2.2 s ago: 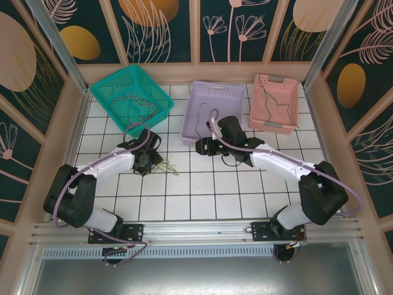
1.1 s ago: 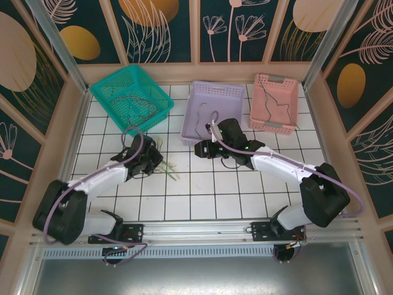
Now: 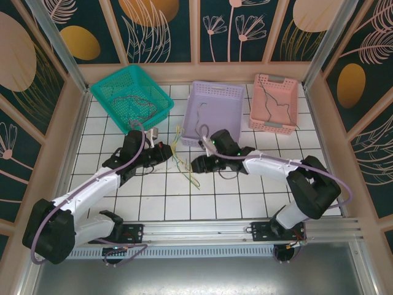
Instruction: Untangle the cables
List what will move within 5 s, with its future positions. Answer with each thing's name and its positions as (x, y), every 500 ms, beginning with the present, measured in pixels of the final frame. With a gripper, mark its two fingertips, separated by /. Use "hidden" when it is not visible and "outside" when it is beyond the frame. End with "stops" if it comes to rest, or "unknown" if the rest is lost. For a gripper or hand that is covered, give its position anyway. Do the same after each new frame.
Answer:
yellow-green twisted cable: (182, 160) (182, 158) (185, 155) (188, 153) (196, 149) (208, 142) (211, 130) (214, 117) (215, 112) stops
long yellow-green cable: (181, 155) (179, 152) (176, 146) (174, 141) (169, 142) (164, 150) (165, 152) (166, 155) stops
robot's left gripper: (173, 151)/(173, 151) (173, 147)/(174, 147) (173, 147)/(174, 147) (169, 143)/(170, 143) (153, 142)/(154, 142) (144, 159)/(144, 159) (141, 161)/(142, 160) (153, 131)/(163, 126) (197, 122)/(204, 121) (202, 124)/(208, 125) (206, 123)/(206, 123)
robot's right gripper: (191, 168)/(197, 167) (192, 187)/(199, 183) (185, 177)/(192, 173) (191, 170)/(191, 170) (212, 161)/(212, 160) (241, 146)/(242, 146) (261, 117)/(261, 118) (243, 120)/(243, 120) (229, 115)/(229, 115) (225, 115)/(225, 115) (224, 114)/(224, 114)

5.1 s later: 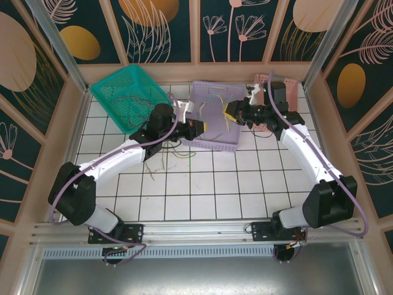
yellow-green twisted cable: (216, 109) (217, 111) (217, 113) (225, 113) (239, 111) (242, 110) (230, 96) (221, 92) (219, 101) (218, 109) (216, 112)
robot's left gripper: (206, 125)/(206, 125) (206, 127)/(206, 127) (207, 128)/(207, 128) (208, 132)/(209, 132) (211, 156)/(211, 156) (214, 161)/(214, 161) (205, 126)/(206, 126) (202, 126)/(205, 126) (198, 123)/(209, 123) (186, 126)/(201, 131) (187, 104)/(204, 108)
robot's right gripper: (223, 111)/(225, 113) (230, 107)/(234, 115) (230, 102)/(234, 109) (240, 100)/(240, 100) (279, 67)/(279, 67) (274, 65)/(274, 65) (256, 49)/(256, 50) (228, 72)/(228, 72) (227, 93)/(227, 93) (238, 83)/(238, 83) (238, 71)/(238, 71)

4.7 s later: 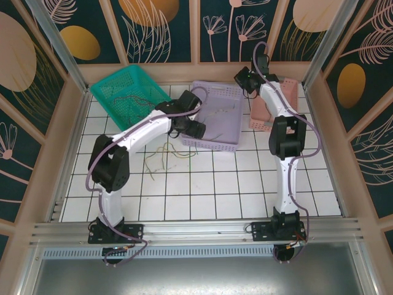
yellow-green twisted cable: (217, 112) (215, 112) (214, 111) (211, 111) (204, 116) (201, 108) (201, 104) (200, 106) (198, 108) stops
robot's left gripper: (183, 126)/(199, 132) (183, 103)/(200, 104) (173, 105)/(189, 104) (171, 112)/(187, 110) (171, 113)/(186, 111) (170, 118)/(186, 115) (165, 120)/(180, 115) (161, 123)/(176, 117) (159, 131)/(172, 124) stops
robot's right gripper: (237, 80)/(238, 80) (239, 52)/(240, 52) (236, 45)/(236, 45) (223, 74)/(223, 74) (220, 93)/(220, 93) (227, 88)/(235, 94) (230, 77)/(237, 83) (218, 88)/(223, 95) (217, 85)/(220, 92) (215, 85)/(217, 92) (213, 81)/(214, 88)

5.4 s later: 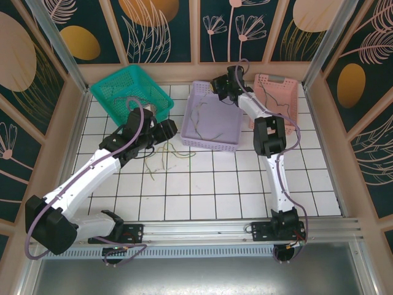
yellow-green twisted cable: (197, 110) (199, 115) (201, 120) (203, 123) (206, 119) (211, 116) (214, 115) stops
long yellow-green cable: (167, 155) (167, 155) (167, 155) (167, 155) (167, 155) (167, 155) (167, 155) (168, 150) (170, 135) (182, 143) (184, 147)
robot's left gripper: (160, 133)/(173, 127) (161, 134)/(174, 128) (161, 134)/(174, 128) (162, 135)/(175, 129) (158, 139)/(173, 132) (144, 144)/(159, 133) (141, 170)/(151, 163) (148, 171)/(149, 170) (151, 143)/(151, 143) (160, 140)/(160, 140) (161, 141)/(161, 141)
robot's right gripper: (211, 85)/(211, 85) (210, 89)/(210, 89) (215, 102)/(215, 102) (220, 109)/(221, 110) (220, 100)/(223, 110) (228, 89)/(231, 97) (193, 132)/(198, 132) (191, 138)/(196, 138) (186, 132)/(193, 131) (180, 124)/(188, 114) (174, 137)/(178, 123)

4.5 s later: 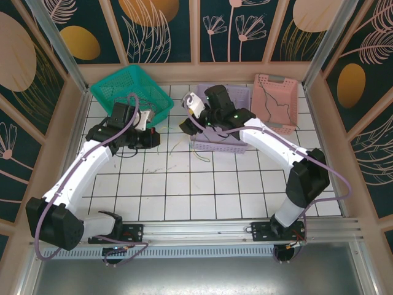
long yellow-green cable: (182, 143) (184, 147) (185, 150) (184, 146) (193, 119) (192, 116) (191, 116) (196, 112) (204, 105) (206, 100) (208, 93)
robot's left gripper: (160, 140)/(160, 140) (161, 141)/(161, 141) (163, 141)/(164, 141) (146, 122)/(163, 122) (154, 123)/(159, 114) (176, 116)/(180, 107) (184, 113)/(186, 107) (171, 133)/(171, 132) (157, 152)/(157, 151) (153, 151)/(153, 151) (151, 143)/(151, 142)
robot's right gripper: (180, 125)/(188, 114) (174, 137)/(177, 123) (171, 138)/(173, 130) (172, 125)/(172, 125) (193, 95)/(193, 95) (193, 92)/(193, 92) (190, 93)/(190, 93) (206, 76)/(206, 76) (244, 39)/(244, 39) (254, 35)/(254, 35) (263, 28)/(263, 28)

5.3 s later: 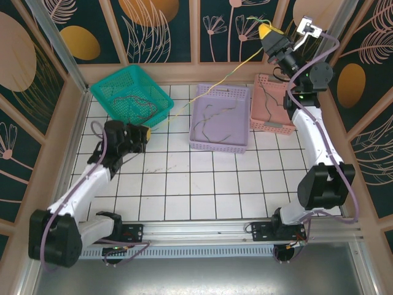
long yellow-green cable: (210, 88) (223, 106) (225, 121) (223, 125) (221, 126) stops
robot's left gripper: (148, 130)/(148, 130) (173, 83)/(174, 82) (203, 93)/(204, 93) (207, 93)/(208, 93) (204, 96)/(215, 93) (196, 80)/(210, 75) (149, 101)/(170, 93) (100, 153)/(123, 145) (108, 137)/(130, 132) (105, 130)/(128, 126) (98, 139)/(120, 133)
robot's right gripper: (263, 25)/(263, 25) (247, 59)/(247, 59) (239, 106)/(239, 106) (238, 103)/(238, 103) (232, 102)/(239, 105) (233, 84)/(243, 90) (266, 88)/(285, 100) (272, 134)/(292, 142) (270, 135)/(290, 140) (269, 132)/(289, 137) (269, 132)/(289, 137)

